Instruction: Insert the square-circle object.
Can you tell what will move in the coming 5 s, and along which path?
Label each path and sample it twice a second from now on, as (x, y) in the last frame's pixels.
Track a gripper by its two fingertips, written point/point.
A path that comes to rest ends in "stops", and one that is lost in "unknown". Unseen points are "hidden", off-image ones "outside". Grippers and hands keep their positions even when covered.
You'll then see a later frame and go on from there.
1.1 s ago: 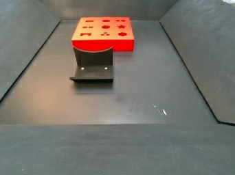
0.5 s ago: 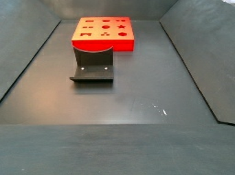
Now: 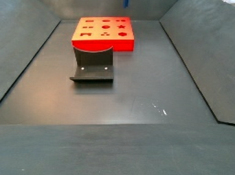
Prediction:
blue square-circle peg: (126, 1) (127, 2) (127, 2) (126, 1) (126, 1) (124, 2) (119, 4) (117, 5) (118, 7) (120, 8) (120, 9)
robot gripper: outside outside outside outside outside outside (119, 2)/(119, 0) (117, 4)/(117, 2) (118, 6)/(118, 4) (120, 7)/(120, 5) (120, 8)/(120, 6)

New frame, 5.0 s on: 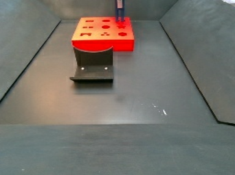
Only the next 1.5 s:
blue square-circle peg: (120, 9) (120, 9) (121, 14) (121, 19)
robot gripper: (120, 8)/(120, 6) (120, 8)/(120, 6) (121, 12)/(121, 10) (121, 18)/(121, 16)

